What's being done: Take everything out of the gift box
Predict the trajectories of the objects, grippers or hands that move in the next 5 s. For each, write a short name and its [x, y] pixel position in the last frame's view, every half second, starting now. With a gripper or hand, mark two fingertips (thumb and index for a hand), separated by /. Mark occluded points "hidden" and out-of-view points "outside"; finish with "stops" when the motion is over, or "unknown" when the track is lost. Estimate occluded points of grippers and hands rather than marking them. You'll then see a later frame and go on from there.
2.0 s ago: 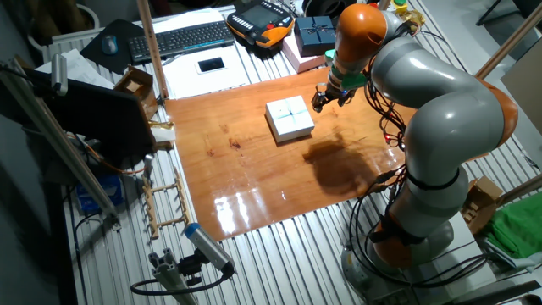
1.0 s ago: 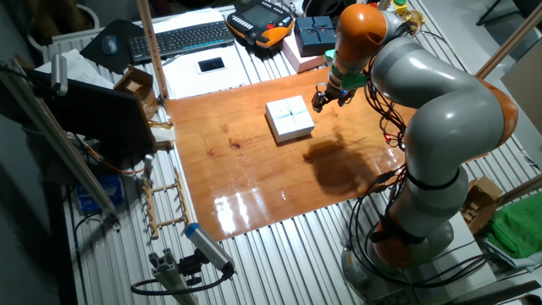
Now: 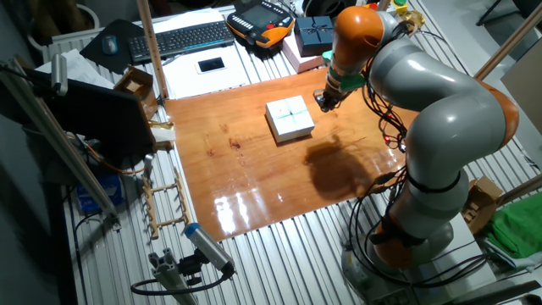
robot gripper: [325, 111]/[329, 109] [324, 110]/[329, 108] [317, 109]/[321, 108] [309, 110]/[313, 108] [306, 113]/[310, 111] [302, 116]/[306, 115] [300, 116]/[304, 115] stops
human hand: outside outside outside outside outside [185, 8]/[181, 14] [184, 15]/[185, 21] [185, 16]/[187, 24] stops

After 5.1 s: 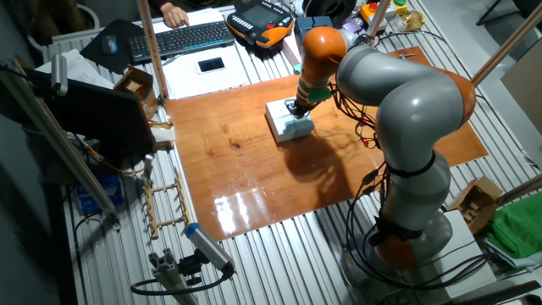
robot gripper: [296, 118]/[300, 116] [290, 116]/[299, 114] [288, 115]/[297, 112] [287, 114]/[296, 112] [288, 115]/[296, 113] [289, 115]/[293, 114] [290, 114]/[293, 113] [290, 112]/[294, 111] [290, 110]/[294, 109] [287, 111]/[290, 110] [283, 112]/[286, 111]

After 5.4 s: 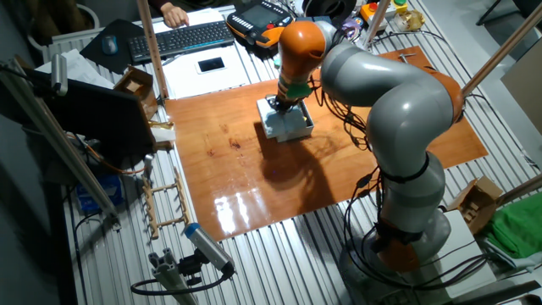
white gift box lid with ribbon: [282, 115] [276, 122] [275, 124] [276, 125] [264, 126] [260, 130] [255, 134] [251, 137] stops
robot gripper: [279, 113]/[283, 112] [275, 119]/[278, 118] [274, 120]/[277, 119] [274, 120]/[278, 119] [262, 121]/[265, 120] [257, 125]/[261, 125] [253, 130]/[257, 129] [249, 134]/[252, 133] [248, 135]/[255, 133] [246, 135]/[258, 133] [246, 130]/[263, 128]

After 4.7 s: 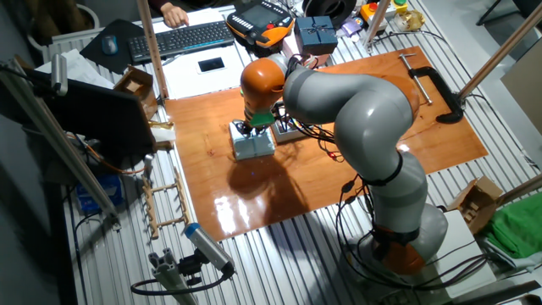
robot gripper: [246, 136]/[259, 133] [249, 127]/[268, 123] [260, 117]/[279, 114] [271, 115]/[290, 111] [277, 114]/[297, 109] stops

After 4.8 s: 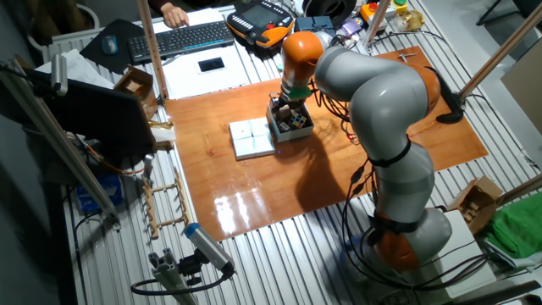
wooden block: [285, 114] [285, 114] [285, 114] [285, 114] [286, 113] [286, 112] [286, 110] [290, 104] [299, 101] [307, 102] [310, 100]
robot gripper: [278, 112]/[296, 108] [278, 113]/[296, 109] [278, 113]/[295, 109] [279, 113]/[294, 108] [280, 112]/[292, 109] [280, 111]/[292, 108] [280, 109]/[292, 106] [284, 103]/[296, 100] [293, 100]/[305, 97] [302, 101]/[313, 97] [304, 100]/[316, 96]

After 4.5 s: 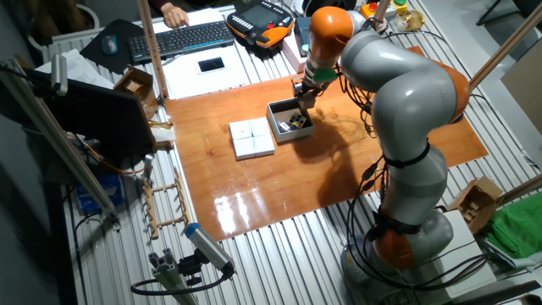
wooden block: [307, 102] [310, 100] [313, 99] [315, 99] [317, 99] [320, 100] stops
robot gripper: [302, 101]/[313, 97] [304, 100]/[316, 96] [307, 98]/[319, 95] [309, 98]/[321, 94] [311, 99]/[323, 95] [314, 99]/[326, 96] [314, 102]/[326, 98] [313, 103]/[325, 100] [313, 104]/[327, 100] [314, 99]/[331, 96] [312, 97]/[331, 94]

